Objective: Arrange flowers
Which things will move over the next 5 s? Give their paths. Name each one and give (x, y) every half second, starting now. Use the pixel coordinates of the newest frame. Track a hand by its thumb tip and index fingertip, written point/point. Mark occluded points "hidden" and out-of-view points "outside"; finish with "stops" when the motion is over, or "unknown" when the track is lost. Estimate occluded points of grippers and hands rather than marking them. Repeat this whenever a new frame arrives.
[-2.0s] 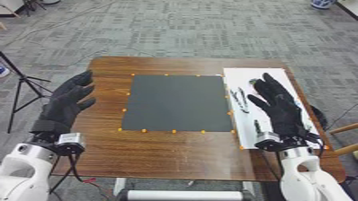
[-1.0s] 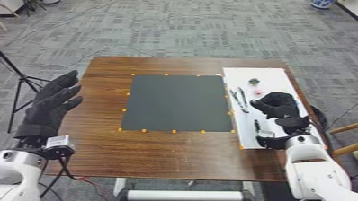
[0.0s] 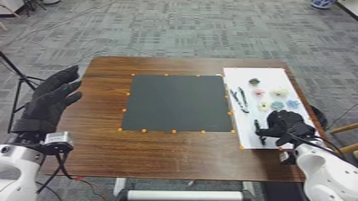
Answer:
left robot hand: (81, 95)/(81, 83) (81, 94)/(81, 83) (80, 94)/(80, 82) (76, 92)/(77, 81) (75, 87)/(75, 76) (78, 71)/(80, 59) (88, 58)/(90, 46) (97, 56)/(99, 46) (103, 57)/(106, 48) stops
right robot hand: (256, 132)/(268, 121) (253, 137)/(263, 127) (252, 136)/(256, 126) (251, 132)/(255, 123) (243, 116)/(247, 107) (193, 105)/(196, 95) (144, 94)/(148, 84) (135, 111)/(138, 100) (131, 120)/(133, 108) (132, 120)/(134, 109) (134, 120)/(136, 108)

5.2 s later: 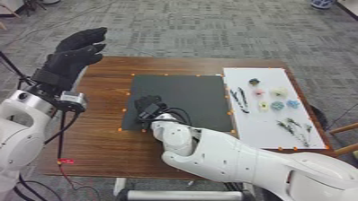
branched leafy sprig: (296, 130) (296, 130) hidden hidden (296, 130) (296, 130) (296, 130) (279, 108) (227, 97) (184, 100) (172, 111)
left robot hand: (102, 56)/(105, 46) (100, 56)/(103, 45) (82, 67)/(83, 56) (68, 77)/(68, 65) (70, 79)/(71, 66) (70, 78)/(70, 65) (69, 77)/(70, 64) (68, 76)/(68, 64) (70, 74)/(71, 62) (74, 71)/(75, 59) (78, 69)/(79, 58)
right robot hand: (135, 119)/(137, 108) (135, 121)/(138, 108) (197, 101)/(207, 91) (255, 91)/(270, 83) (287, 114)/(302, 105) (290, 123)/(302, 114) (293, 131)/(303, 124) (280, 109)/(288, 104) (227, 98)/(235, 92) (183, 101)/(190, 95) (171, 111)/(175, 104)

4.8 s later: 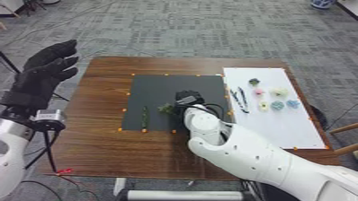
branched leafy sprig: (173, 111) (171, 112) (165, 110) (162, 107) (170, 122) stops
right robot hand: (172, 111)/(177, 104) (169, 111)/(173, 104) (164, 110)/(172, 104) (164, 106)/(176, 101) (167, 108)/(177, 101) (175, 98)/(177, 91) (199, 130)/(189, 132) (195, 142)/(188, 142) (187, 141)/(181, 143) (185, 141)/(180, 143) (188, 140)/(182, 140)

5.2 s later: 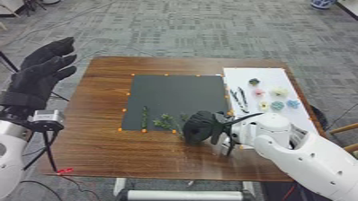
branched leafy sprig: (171, 124) (171, 124) (167, 121) (164, 119) (164, 119) (164, 119) (164, 119) (166, 118) (171, 116) stops
right robot hand: (190, 140)/(185, 139) (189, 138)/(183, 137) (180, 135)/(175, 135) (178, 129)/(173, 130) (183, 119)/(177, 118) (179, 119)/(170, 116) (172, 125)/(161, 121) (172, 124)/(165, 123) (176, 121)/(169, 118) (177, 118)/(168, 114) (171, 105)/(163, 98)

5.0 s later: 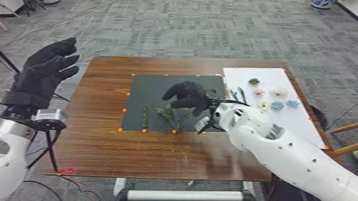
V-shaped green stem: (240, 100) (240, 100) (240, 100) (240, 100) (240, 100) hidden hidden hidden hidden (227, 111) hidden
left robot hand: (78, 68)/(78, 56) (73, 74)/(73, 63) (73, 77)/(73, 65) (74, 77)/(74, 66) (75, 78)/(75, 66) (74, 78)/(74, 66) (73, 78)/(73, 66) (74, 80)/(74, 68) (75, 82)/(75, 70) stops
right robot hand: (171, 105)/(163, 98) (232, 98)/(243, 87) (254, 104)/(267, 97) (246, 104)/(259, 96) (238, 105)/(250, 96) (232, 106)/(239, 96) (226, 108)/(230, 98) (216, 109)/(221, 99) (212, 107)/(220, 98) (216, 104)/(229, 94) (215, 106)/(225, 95)

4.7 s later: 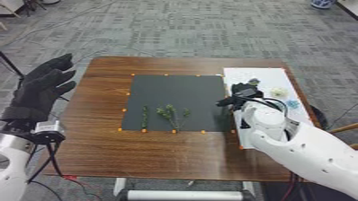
V-shaped green stem: (227, 111) hidden hidden hidden hidden hidden hidden (200, 117) stops
right robot hand: (216, 104)/(232, 93) (214, 108)/(221, 97) (207, 113)/(209, 103) (200, 120)/(201, 108) (199, 120)/(201, 109) (198, 121)/(200, 110) (197, 121)/(199, 110) (200, 119)/(202, 107) (220, 103)/(224, 88) (240, 87)/(247, 69) (249, 107)/(257, 91)

